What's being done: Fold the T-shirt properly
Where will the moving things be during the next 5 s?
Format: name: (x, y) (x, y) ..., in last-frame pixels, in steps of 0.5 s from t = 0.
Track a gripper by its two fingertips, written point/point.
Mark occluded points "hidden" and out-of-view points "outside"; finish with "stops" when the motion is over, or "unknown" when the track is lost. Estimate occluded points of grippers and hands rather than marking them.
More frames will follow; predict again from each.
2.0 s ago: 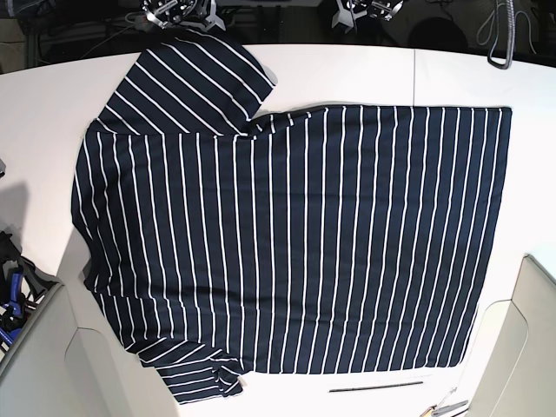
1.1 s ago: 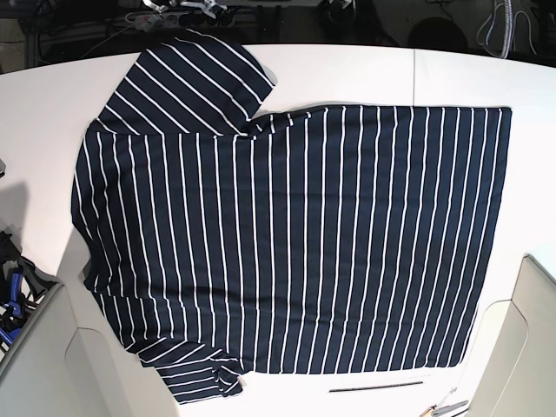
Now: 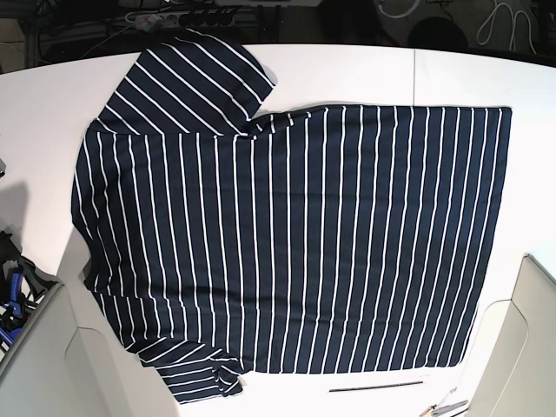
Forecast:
navy T-shirt with white stripes: (283, 226) (283, 226) (283, 226) (283, 226) (283, 226) (283, 226) (283, 226) (283, 226) (283, 227) (284, 226) (284, 240)
robot's left gripper: outside outside (443, 6)/(429, 3) (495, 48)/(470, 43) (518, 92)/(492, 86) (537, 114)/(515, 114) (528, 127)/(508, 131) (502, 128)/(482, 130) (493, 126)/(485, 126) (497, 127)/(496, 127) (513, 165)/(511, 165)
robot's right gripper: outside outside (156, 35)/(137, 47) (111, 86)/(88, 94) (115, 78)/(94, 79) (140, 81)/(120, 82) (169, 77)/(150, 78) (171, 84)/(152, 85) (175, 84)/(160, 85) (164, 87)/(164, 87) (154, 143)/(153, 144)

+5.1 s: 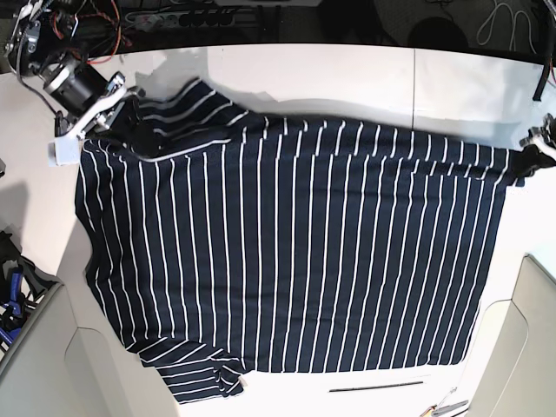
navy T-shirt with white stripes: (284, 244) (285, 270) (285, 278) (285, 280) (285, 279) (285, 279) (285, 279) (285, 279) (285, 279) (285, 280) (289, 258)
robot's left gripper: (516, 174)/(514, 174) (523, 219)/(521, 219) (507, 253)/(505, 253) (514, 243)/(502, 241) (536, 243)/(522, 245) (535, 229)/(514, 237) (513, 202)/(493, 213) (518, 200)/(498, 215) (505, 207)/(486, 223) (487, 213)/(485, 214) (508, 189)/(506, 189)
robot's right gripper: (154, 154)/(153, 154) (149, 225)/(148, 225) (158, 263)/(157, 262) (165, 264)/(147, 256) (135, 273)/(118, 265) (124, 219)/(109, 210) (102, 190)/(88, 179) (114, 198)/(97, 186) (134, 214)/(117, 201) (144, 211)/(144, 211) (144, 197)/(143, 197)

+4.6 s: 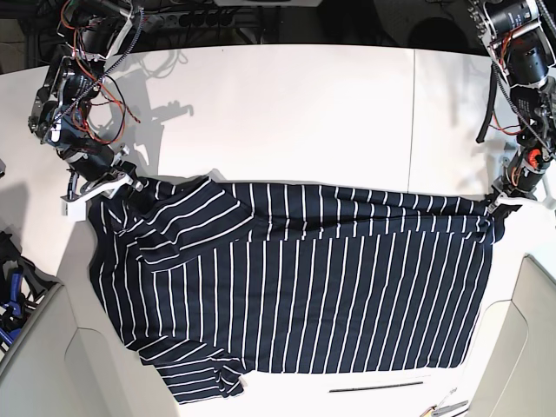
navy T-shirt with white stripes: (285, 280) (290, 252) (293, 228) (292, 215) (290, 203) (289, 195) stops
robot's left gripper: (488, 212)/(486, 213) (516, 181)/(515, 182) (523, 145)/(522, 146) (525, 122)/(524, 122) (519, 116)/(511, 120) outside outside (550, 228)/(532, 230) (531, 255)/(512, 258) (520, 259)/(502, 265) (515, 240)/(497, 248)
robot's right gripper: (145, 210)/(144, 210) (140, 192)/(139, 192) (135, 146)/(134, 146) (118, 115)/(117, 115) (124, 114)/(106, 111) (54, 135)/(34, 128) (27, 211)/(10, 201) (73, 256)/(56, 245) (77, 256)/(60, 244) (81, 254)/(64, 243) (96, 251)/(78, 240)

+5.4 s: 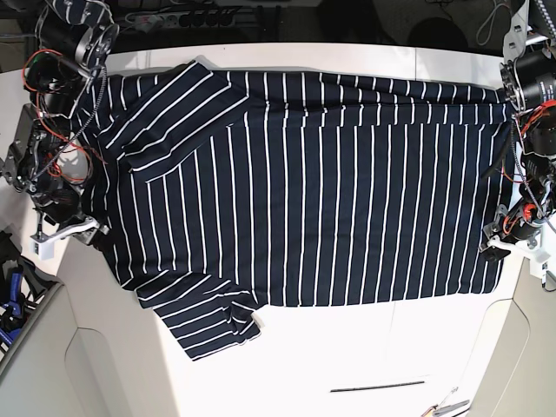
navy T-shirt with white stripes: (289, 195) (289, 195) (289, 195) (289, 195) (289, 191) (286, 177) (284, 172) stops
robot's left gripper: (494, 244)/(476, 252) (494, 244)/(476, 252) (490, 244)/(472, 251) (479, 245)/(478, 246) (498, 250)/(497, 250) (495, 218)/(493, 218) (487, 199)/(486, 198) (487, 199)/(486, 198) (490, 202)/(481, 199) (527, 236)/(510, 235) (514, 217)/(496, 223)
robot's right gripper: (110, 250)/(92, 240) (137, 252)/(117, 245) (146, 253)/(125, 247) (132, 254)/(131, 254) (111, 258)/(110, 258) (103, 229)/(101, 229) (96, 203)/(76, 201) (60, 259)/(40, 251) (122, 261)/(102, 253) (132, 263)/(111, 256) (153, 270)/(132, 263)

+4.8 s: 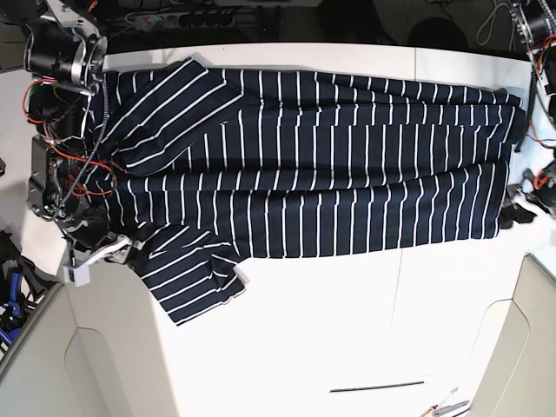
navy T-shirt with white stripes: (283, 171) (283, 171) (285, 170) (289, 164) (291, 157) (287, 149) (283, 141) (280, 135) stops
robot's left gripper: (516, 224)/(497, 227) (503, 222)/(485, 229) (481, 220)/(480, 220) (512, 237)/(511, 237) (522, 210)/(521, 210) (517, 173)/(516, 173) (521, 157)/(515, 157) (538, 170)/(525, 170) (519, 155)/(500, 156) (522, 146)/(503, 148) (502, 140)/(486, 143)
robot's right gripper: (145, 269)/(124, 262) (158, 270)/(137, 264) (155, 255)/(154, 255) (148, 275)/(147, 275) (132, 227)/(131, 227) (124, 174)/(123, 174) (136, 137)/(126, 139) (117, 144)/(102, 145) (122, 157)/(121, 157) stops

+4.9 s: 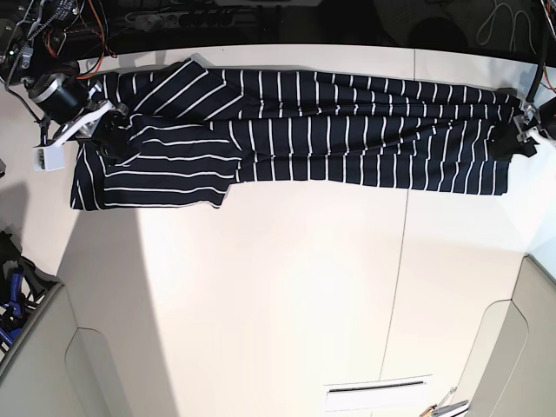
navy T-shirt with white stripes: (280, 135) (283, 136) (287, 138) (303, 148) (290, 147) (277, 145) (270, 144) (272, 144) (273, 144) (260, 145) (222, 155)
robot's left gripper: (504, 140)/(488, 143) (491, 139)/(489, 139) (510, 172)/(508, 172) (533, 205)/(531, 205) (498, 214)/(495, 213) (387, 179)/(384, 176) (331, 164)/(311, 139) (320, 165)/(300, 139) (321, 161)/(301, 136) (359, 191)/(336, 167) (409, 169)/(385, 152)
robot's right gripper: (122, 157)/(121, 157) (122, 156)/(122, 156) (108, 172)/(108, 172) (116, 167)/(104, 166) (106, 166)/(95, 165) (97, 161)/(83, 159) (105, 144)/(85, 141) (146, 130)/(130, 125) (180, 134)/(163, 131) (168, 140)/(166, 140) (88, 163)/(86, 162)

